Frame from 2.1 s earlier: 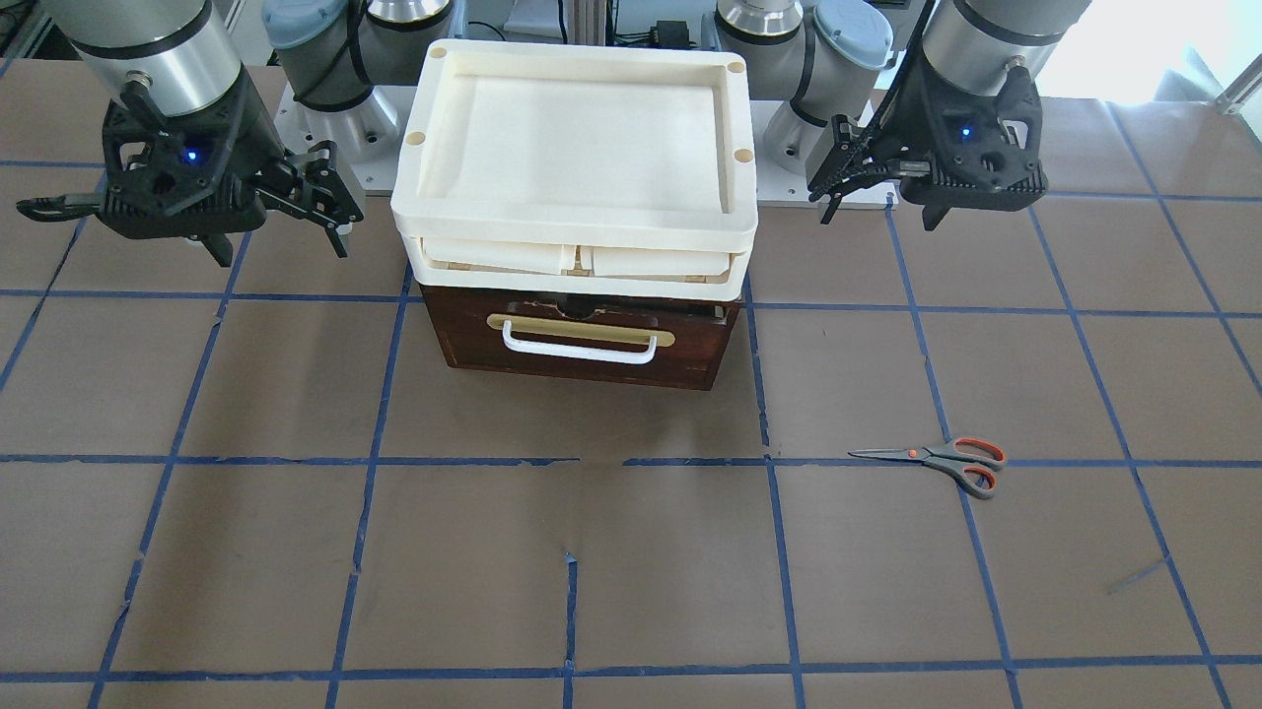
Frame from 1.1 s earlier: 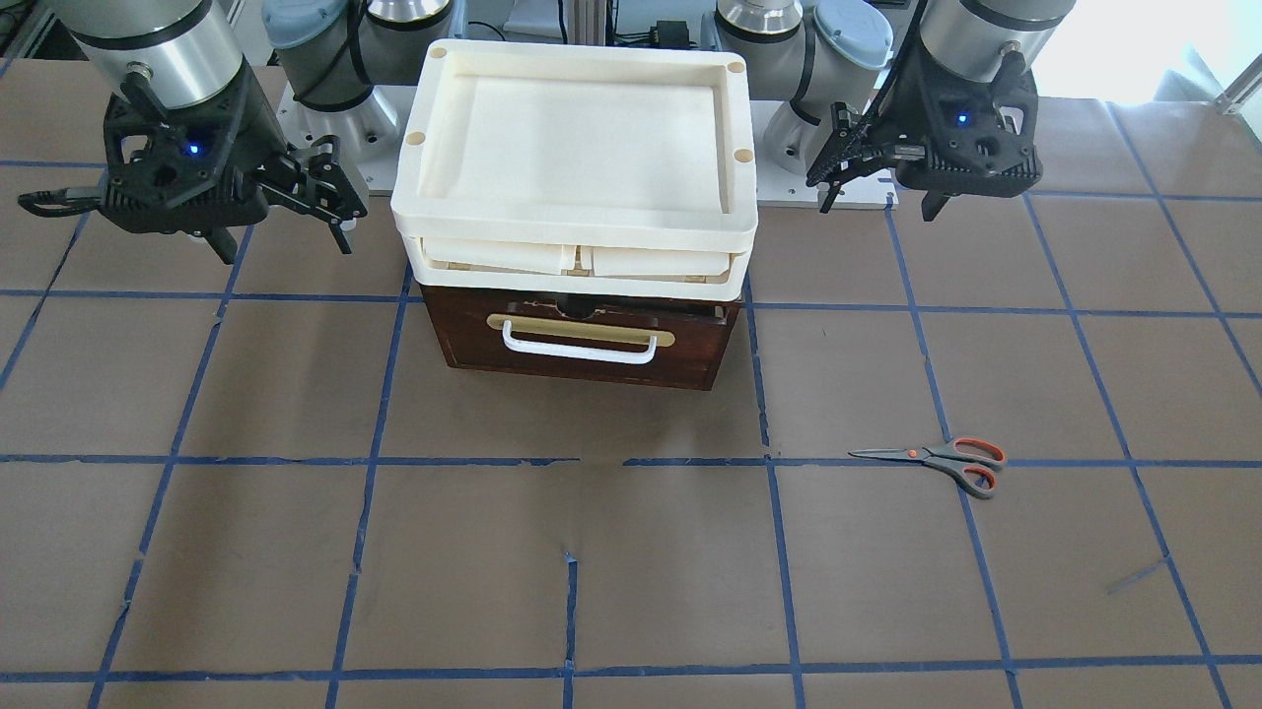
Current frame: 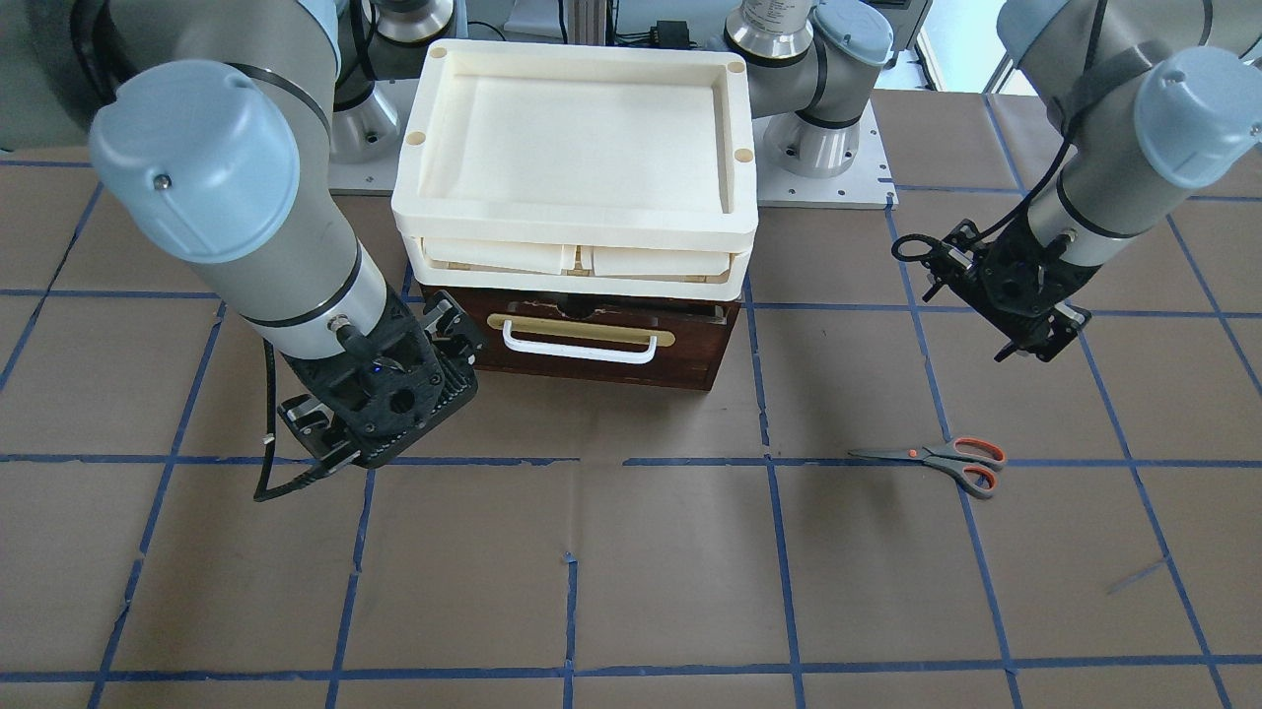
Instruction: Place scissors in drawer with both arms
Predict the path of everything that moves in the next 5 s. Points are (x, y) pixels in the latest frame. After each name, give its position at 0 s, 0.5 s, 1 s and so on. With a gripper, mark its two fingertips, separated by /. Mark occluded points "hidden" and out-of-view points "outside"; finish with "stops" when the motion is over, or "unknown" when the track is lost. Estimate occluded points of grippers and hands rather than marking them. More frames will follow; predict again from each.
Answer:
robot's left gripper: (991, 350)/(926, 296) (994, 411)/(947, 351) (973, 436)/(942, 374) (954, 471)/(935, 408) (952, 483)/(934, 423) (947, 483)/(930, 426) (940, 478)/(927, 436) (936, 471)/(929, 446) (941, 472)/(934, 450) (946, 475)/(939, 453) (953, 477)/(946, 455)
robot's right gripper: (464, 384)/(379, 446) (514, 355)/(457, 429) (536, 332)/(494, 407) (544, 334)/(511, 410) (542, 331)/(511, 406) (540, 329)/(510, 402) (541, 326)/(512, 398) (544, 328)/(516, 399) (544, 330)/(516, 401) stops

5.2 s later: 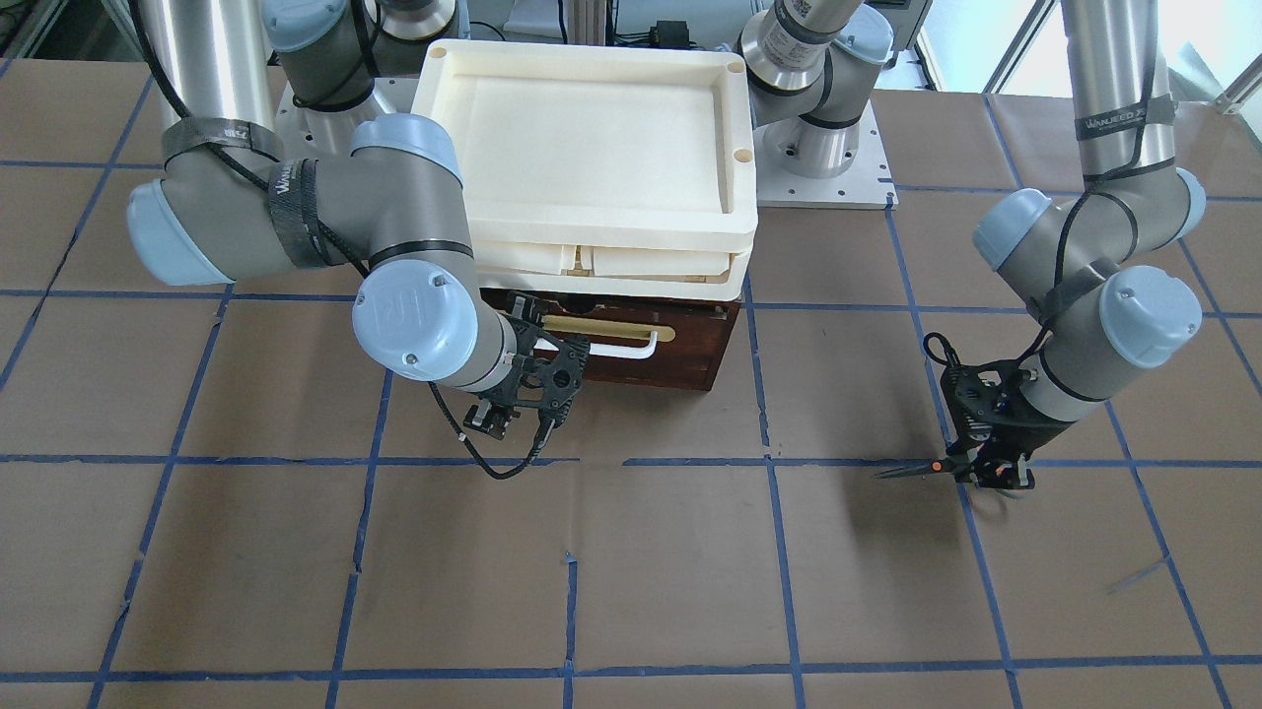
orange and grey scissors: (966, 469) (968, 466) (964, 461) (959, 455) (955, 451) (952, 449) (952, 449) (951, 449) (948, 449) (944, 448) (938, 446)
wooden drawer with white handle: (580, 295) (581, 298) (582, 307) (582, 319) (582, 332) (582, 344) (582, 354) (582, 361) (582, 369) (581, 377) (580, 384)
robot's left gripper: (957, 477)/(950, 454) (966, 476)/(959, 452) (956, 468)/(949, 444) (952, 464)/(945, 439) (944, 457)/(937, 432) (946, 456)/(939, 430) (945, 456)/(938, 430) (944, 456)/(937, 430) (941, 455)/(934, 430) stops
robot's right gripper: (540, 338)/(514, 410) (541, 344)/(515, 416) (542, 362)/(517, 436) (541, 384)/(515, 460) (542, 402)/(516, 478) (545, 426)/(519, 504) (547, 441)/(520, 520) (547, 453)/(518, 534) (547, 465)/(518, 547) (548, 480)/(519, 563) (548, 491)/(518, 575)

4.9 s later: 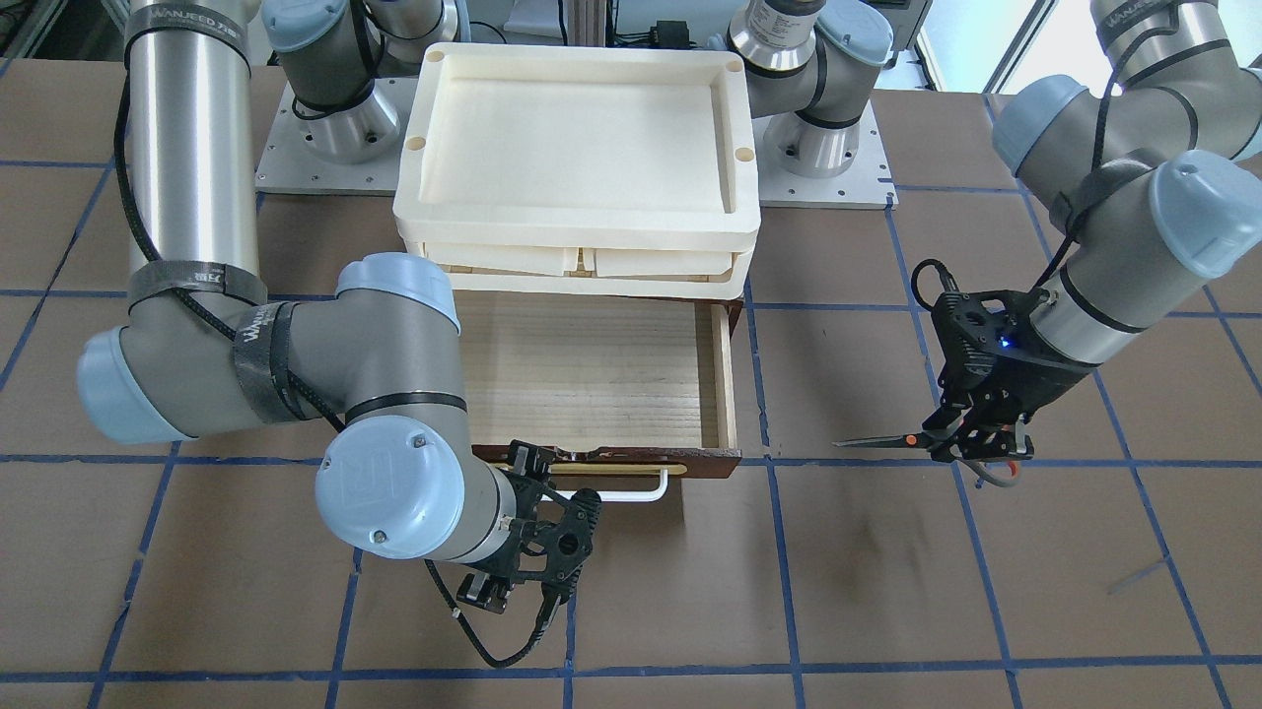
orange and grey scissors: (941, 447) (915, 437) (890, 426) (864, 416) (759, 402) (653, 389) (606, 387) (587, 389) stops
robot's left gripper: (934, 455)/(926, 429) (938, 454)/(930, 428) (923, 440)/(915, 414) (856, 424)/(849, 396) (743, 405)/(738, 378) (643, 394)/(639, 367) (588, 389)/(586, 363) (584, 401)/(580, 359) (610, 397)/(599, 332) (783, 373)/(736, 307) (911, 325)/(831, 274)
robot's right gripper: (548, 490)/(518, 574) (547, 499)/(517, 583) (540, 492)/(508, 580) (466, 461)/(416, 554) (353, 361)/(273, 444) (291, 278)/(190, 341) (263, 251)/(150, 283) (278, 254)/(166, 278) (304, 259)/(192, 277) stops

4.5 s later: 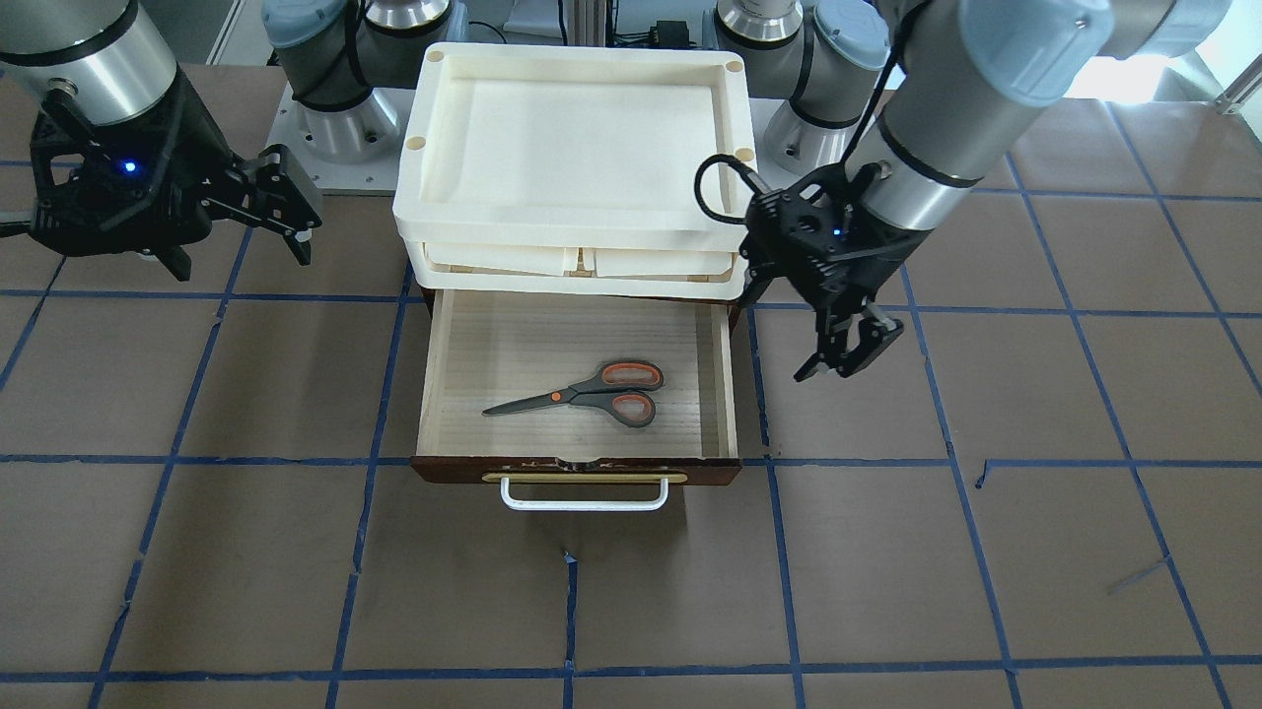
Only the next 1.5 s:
robot's left gripper: (797, 370)/(747, 305) (915, 321)/(833, 271) (940, 273)/(841, 254) (942, 231)/(846, 227)

